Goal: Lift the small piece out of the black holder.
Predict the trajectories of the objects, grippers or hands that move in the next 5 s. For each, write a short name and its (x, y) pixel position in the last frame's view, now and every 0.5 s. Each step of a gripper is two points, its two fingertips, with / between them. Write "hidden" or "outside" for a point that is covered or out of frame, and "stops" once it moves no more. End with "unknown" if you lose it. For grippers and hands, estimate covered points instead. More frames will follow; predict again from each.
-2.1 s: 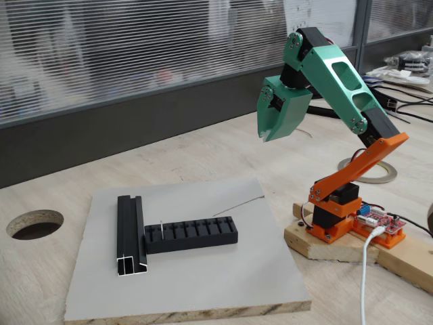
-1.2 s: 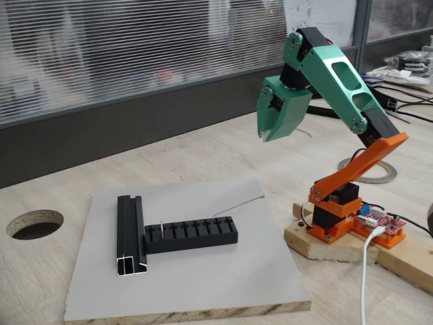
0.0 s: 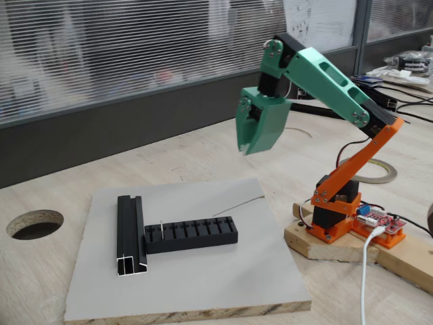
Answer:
gripper: (263, 163)/(262, 161) (238, 172)/(236, 170) (223, 167)/(222, 166) (223, 168)/(222, 167) (221, 191)/(219, 190) (183, 198)/(180, 197) (178, 211)/(172, 209) (184, 219)/(159, 211) (188, 239)/(163, 233) (184, 238)/(158, 230) (181, 242)/(154, 234)

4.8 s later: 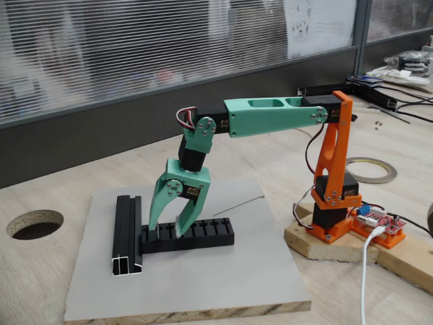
gripper: (183, 242)/(156, 235) (177, 239)/(150, 230) (165, 239)/(139, 230) (178, 237)/(152, 231) (178, 242)/(151, 236) (177, 243)/(150, 237) (178, 252)/(152, 247) (178, 252)/(152, 247) (178, 251)/(151, 249) (160, 231)/(134, 224) (173, 233)/(146, 228)

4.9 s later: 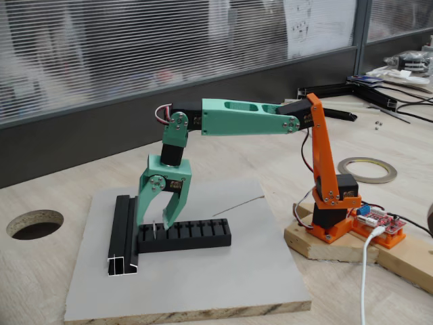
small thin metal piece: (155, 231) (155, 231) (155, 231) (155, 231) (155, 231) (162, 230) (162, 228) (160, 224) (154, 208) (153, 172) (162, 129)
gripper: (173, 233)/(146, 228) (175, 240)/(149, 237) (173, 244)/(146, 240) (173, 244)/(146, 240) (173, 244)/(152, 241) (172, 242)/(169, 241) (172, 242)/(170, 241) (169, 235)/(167, 234) (165, 220)/(163, 219) (162, 180)/(160, 179) (172, 138)/(170, 136)

